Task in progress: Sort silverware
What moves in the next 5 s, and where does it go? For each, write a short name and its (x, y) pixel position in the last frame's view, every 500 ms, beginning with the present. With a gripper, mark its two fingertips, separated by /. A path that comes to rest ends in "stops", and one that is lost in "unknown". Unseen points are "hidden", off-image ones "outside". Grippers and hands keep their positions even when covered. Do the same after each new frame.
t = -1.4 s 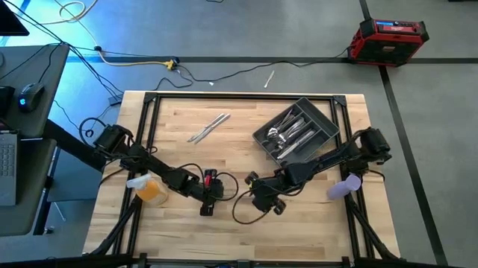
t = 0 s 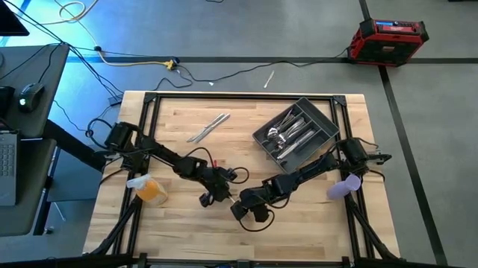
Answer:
silver table knife: (233, 200) (233, 200) (234, 199) (237, 200) (236, 198) (274, 149) (290, 141) (293, 141) stops
silver table knife: (212, 129) (212, 129) (212, 129) (212, 129) (212, 129) (212, 129) (212, 129) (212, 129) (212, 129) (213, 131) (217, 141)
robot's left gripper: (230, 197)/(230, 197) (231, 198)/(231, 198) (230, 198)/(230, 198) (233, 189)/(231, 193) (224, 168)/(223, 175) (218, 187)/(218, 193) (220, 191)/(220, 197) (220, 190)/(220, 196) (221, 189)/(221, 194) (208, 138)/(212, 142) (203, 131)/(205, 133)
robot's right gripper: (238, 206)/(232, 210) (240, 201)/(235, 205) (239, 202)/(235, 206) (240, 207)/(239, 207) (232, 202)/(232, 202) (280, 159)/(280, 159) (295, 148)/(295, 148) (296, 142)/(296, 142) (300, 136)/(296, 130) (264, 155)/(262, 147) (248, 192)/(247, 186)

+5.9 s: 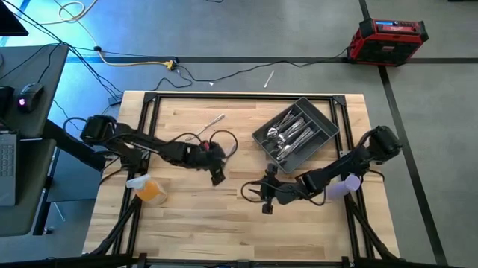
silver table knife: (226, 159) (231, 161) (236, 163) (240, 166) (239, 170) (239, 172) (239, 172) (238, 171) (236, 170) stops
gray cutlery tray: (296, 135) (296, 135) (296, 135) (294, 137) (291, 141) (289, 142) (292, 138) (295, 133) stops
robot's left gripper: (224, 162)/(224, 162) (219, 179)/(219, 179) (234, 190)/(234, 190) (234, 187)/(234, 187) (234, 186)/(234, 186) (233, 185)/(233, 185) (233, 185)/(233, 185) (233, 185)/(233, 185) (233, 185)/(233, 185) (234, 183)/(234, 183) (236, 181)/(236, 181)
robot's right gripper: (249, 189)/(250, 185) (245, 191)/(247, 186) (249, 186)/(253, 180) (248, 173)/(253, 165) (245, 184)/(249, 176) (249, 188)/(253, 180) (258, 172)/(262, 165) (256, 163)/(260, 155) (243, 183)/(247, 176) (235, 188)/(239, 181) (235, 192)/(238, 185)

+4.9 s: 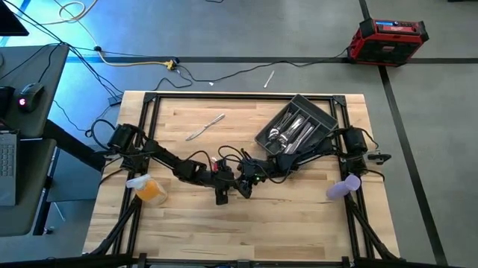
silver table knife: (233, 170) (236, 171) (239, 173) (241, 178) (245, 182) (245, 183) (247, 184) (244, 183) (241, 181) (239, 181) (237, 187)
robot's left gripper: (236, 181)/(236, 181) (238, 180)/(238, 180) (236, 183)/(236, 183) (234, 189)/(234, 189) (231, 196)/(231, 196) (231, 195)/(231, 195) (233, 193)/(233, 193) (238, 190)/(238, 190) (233, 181)/(233, 181) (235, 196)/(235, 196) (232, 192)/(232, 192)
robot's right gripper: (234, 191)/(237, 184) (238, 194)/(240, 186) (238, 196)/(240, 188) (236, 196)/(239, 189) (242, 190)/(245, 182) (240, 197)/(243, 188) (252, 183)/(257, 175) (242, 185)/(247, 177) (243, 184)/(248, 176) (238, 184)/(241, 176) (242, 188)/(245, 180)

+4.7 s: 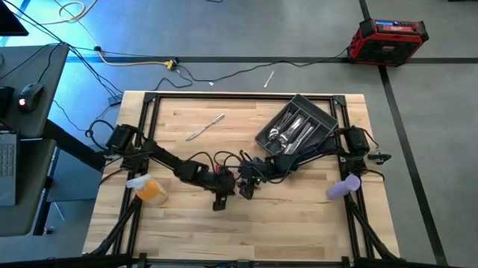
silver table knife: (237, 182) (237, 190) (236, 190) (236, 191) (233, 191) (231, 192) (230, 192) (228, 192) (230, 198) (234, 200) (245, 188)
robot's left gripper: (234, 194)/(234, 194) (231, 193)/(231, 193) (234, 195)/(234, 195) (238, 194)/(238, 194) (239, 190)/(239, 190) (233, 191)/(233, 192) (220, 186)/(220, 192) (222, 191)/(222, 191) (227, 198)/(227, 198) (230, 199)/(230, 199) (233, 193)/(232, 194)
robot's right gripper: (238, 187)/(241, 179) (243, 187)/(246, 179) (242, 200)/(245, 193) (238, 201)/(241, 194) (242, 197)/(242, 194) (243, 194)/(243, 194) (243, 195)/(243, 195) (243, 206)/(242, 202) (249, 207)/(241, 207) (244, 201)/(239, 205) (243, 207)/(241, 207)

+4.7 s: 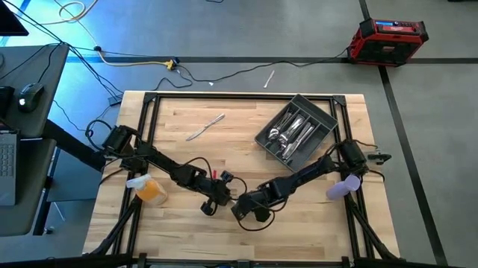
silver table knife: (235, 200) (252, 180) (269, 160) (287, 139) (294, 139) (298, 139) (299, 140) hidden (300, 140) stops
silver table knife: (205, 127) (205, 127) (205, 127) (205, 127) (205, 127) (205, 127) (205, 127) (205, 127) (205, 127) (214, 152) (226, 184)
robot's left gripper: (231, 198)/(231, 198) (232, 187)/(231, 190) (223, 168)/(223, 172) (222, 169)/(223, 173) (222, 169)/(223, 173) (216, 164)/(217, 168) (215, 163)/(216, 167) (207, 136)/(209, 140) (198, 129)/(199, 130) (208, 156)/(208, 156) (215, 185)/(215, 185)
robot's right gripper: (241, 205)/(237, 209) (242, 208)/(241, 208) (246, 191)/(246, 191) (291, 145)/(291, 145) (306, 133)/(305, 133) (307, 132)/(302, 128) (304, 130)/(302, 127) (273, 144)/(272, 141) (256, 179)/(255, 178) (253, 193)/(253, 193) (249, 201)/(249, 200)

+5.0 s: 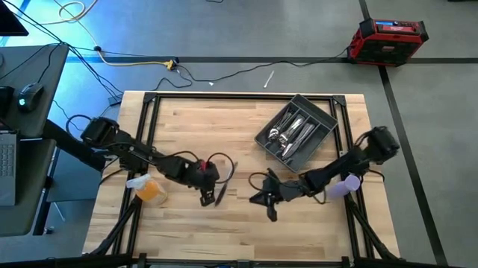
silver table knife: (226, 184) (228, 191) (230, 198) (233, 203) (237, 200) (238, 200) (241, 202) (237, 198) (234, 199) (231, 199) (230, 199)
robot's left gripper: (215, 185)/(215, 185) (227, 195)/(227, 195) (232, 207)/(232, 207) (236, 209)/(236, 209) (234, 206)/(234, 206) (235, 204)/(235, 204) (238, 203)/(238, 203) (238, 198)/(238, 198) (226, 195)/(226, 198) (221, 197)/(221, 200) (220, 201)/(220, 201)
robot's right gripper: (249, 201)/(249, 200) (237, 205)/(240, 198) (235, 205)/(240, 198) (235, 205)/(239, 198) (233, 206)/(237, 199) (238, 207)/(242, 199) (236, 212)/(239, 207) (243, 207)/(243, 206) (244, 205)/(244, 205) (243, 205)/(243, 205) (254, 202)/(250, 195)

